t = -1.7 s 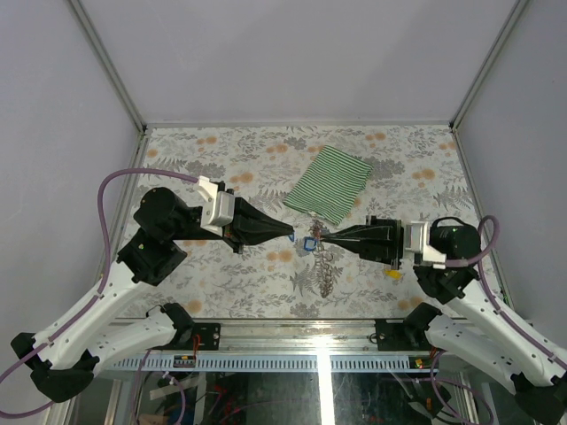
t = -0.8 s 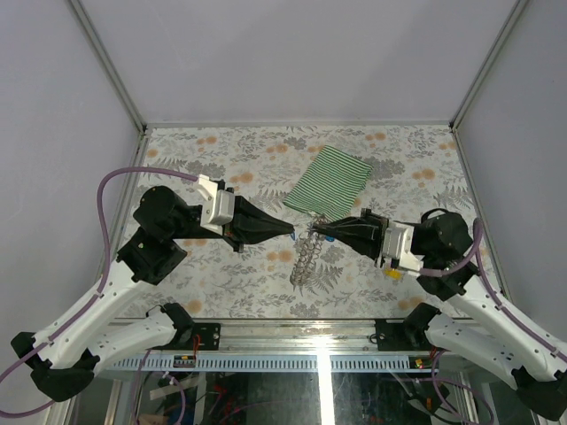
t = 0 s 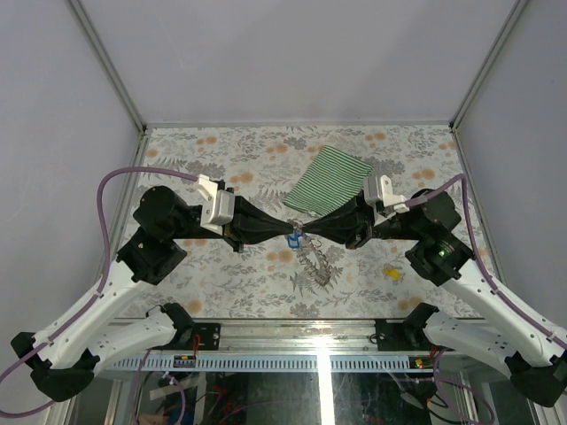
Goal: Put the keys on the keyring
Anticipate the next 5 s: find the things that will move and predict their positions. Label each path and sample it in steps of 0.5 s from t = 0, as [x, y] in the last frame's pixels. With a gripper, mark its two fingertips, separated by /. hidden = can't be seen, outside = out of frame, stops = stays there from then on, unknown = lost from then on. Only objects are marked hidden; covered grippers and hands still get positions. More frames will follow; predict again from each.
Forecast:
large metal keyring with small rings and blue tags: [311, 254] [303, 252] [301, 248] [305, 248] [332, 231] [332, 236] [333, 237] [341, 231] [337, 234] stops
key with blue tag: [292, 235] [292, 236] [294, 236] [293, 237] [294, 240] hidden [295, 280] stops
robot's left gripper: [294, 227]/[294, 228] [294, 228]/[294, 229] [295, 229]/[295, 230] [295, 228]/[295, 229] [300, 236]/[300, 236] [297, 267]/[297, 267] [296, 261]/[299, 264] [293, 260]/[303, 268] [292, 263]/[301, 271] [294, 267]/[298, 270] [294, 268]/[296, 269]
robot's right gripper: [303, 227]/[303, 227] [304, 226]/[304, 226] [305, 223]/[305, 223] [308, 219]/[308, 219] [337, 206]/[337, 206] [344, 205]/[344, 205] stops

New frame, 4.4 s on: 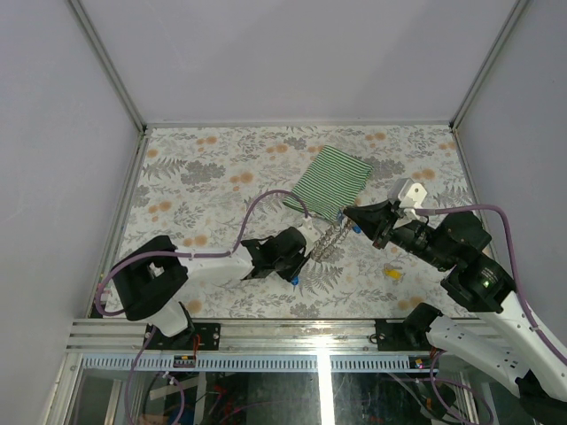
robot's left gripper: [294, 267]/[298, 271] [295, 268]/[296, 269] [290, 256]/[299, 261] [280, 270]/[293, 267] [287, 275]/[299, 270] [290, 272]/[301, 267] [289, 268]/[299, 264] [290, 261]/[298, 258] [297, 259]/[302, 257] [289, 257]/[302, 255] [294, 259]/[309, 261]

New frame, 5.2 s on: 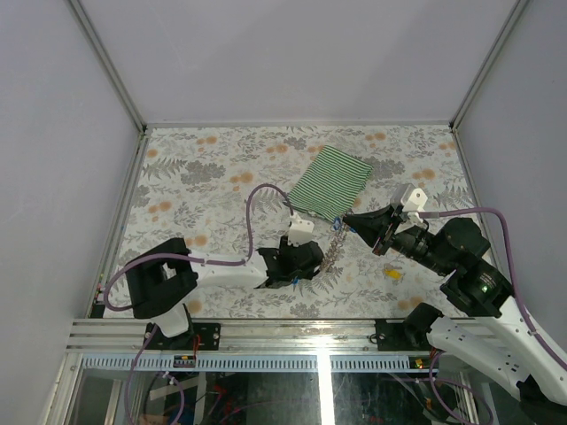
large metal keyring with small rings and blue tags: [336, 239] [338, 240] [337, 240] [336, 240] [335, 241] [331, 243] [320, 251] [310, 260] [306, 263] [304, 257] [303, 253]
key with blue tag: [294, 279] hidden hidden hidden hidden hidden hidden [291, 231] [292, 235] stops
robot's left gripper: [293, 261]/[308, 264] [293, 265]/[303, 268] [296, 265]/[302, 267] [298, 264]/[300, 265] [296, 263]/[296, 264] [297, 259]/[297, 259] [292, 236]/[292, 236] [288, 224]/[288, 224] [288, 232]/[288, 233] [285, 228]/[285, 228] [284, 227]/[284, 227]
robot's right gripper: [343, 217]/[343, 217] [343, 217]/[343, 217] [343, 217]/[343, 217] [341, 217]/[341, 217] [341, 217]/[341, 217] [341, 218]/[341, 218] [332, 224]/[332, 224] [314, 239]/[314, 239] [303, 241]/[303, 241] [302, 231]/[302, 231] [301, 228]/[301, 228]

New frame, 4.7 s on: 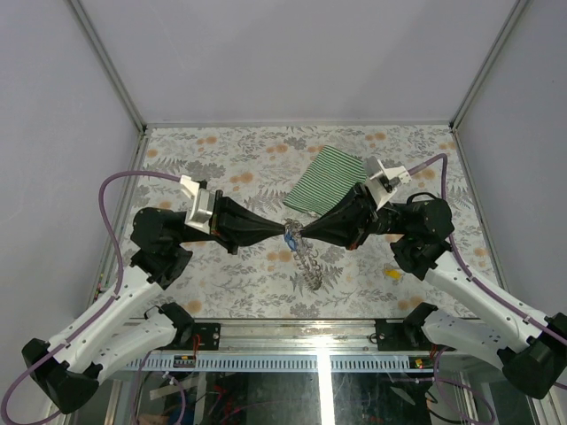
large metal keyring with small rings and blue tags: [304, 254] [302, 253] [301, 252] [301, 251] [301, 251] [301, 251] [301, 254] [301, 254] [301, 252] [299, 247] [299, 241]
robot's right gripper: [302, 230]/[302, 230] [300, 226]/[300, 226] [298, 225]/[298, 225] [297, 221]/[297, 221] [297, 215]/[297, 215] [302, 216]/[302, 216] [299, 225]/[299, 225] [298, 225]/[298, 225] [297, 221]/[297, 221] [297, 218]/[297, 218] [299, 211]/[299, 211]

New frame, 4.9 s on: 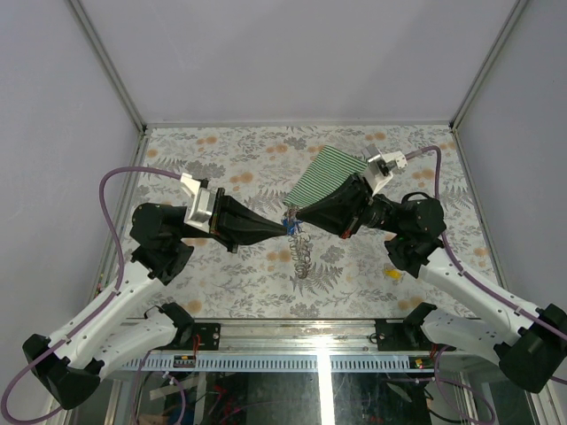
large metal keyring with small rings and blue tags: [298, 241] [303, 242] [305, 246] [312, 246] [322, 246] [331, 245] [334, 245] [331, 245] stops
key with blue tag: [290, 229] [281, 270] [275, 301] stops
robot's left gripper: [286, 229]/[286, 229] [287, 227]/[287, 228] [286, 212]/[287, 224] [291, 216]/[292, 229] [308, 229]/[308, 244] [283, 236]/[291, 243] [264, 280]/[274, 277] [263, 293]/[272, 287] [269, 293]/[276, 288] [271, 295]/[276, 291] [274, 294]/[278, 292]
robot's right gripper: [298, 212]/[298, 212] [301, 212]/[301, 212] [306, 223]/[306, 223] [312, 231]/[312, 231] [315, 232]/[315, 232] [334, 221]/[334, 221] [337, 224]/[337, 224] [336, 227]/[336, 227] stops

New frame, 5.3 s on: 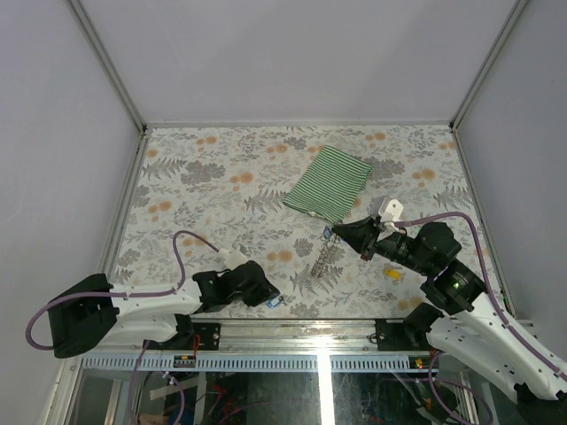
robot's left gripper: [275, 294]/[278, 291] [278, 289]/[288, 283] [276, 299]/[288, 293] [275, 300]/[284, 295] [275, 298]/[283, 294] [279, 295]/[287, 291] [280, 291]/[289, 287] [285, 290]/[296, 288] [280, 291]/[292, 289] [277, 295]/[288, 293] [281, 294]/[287, 293]

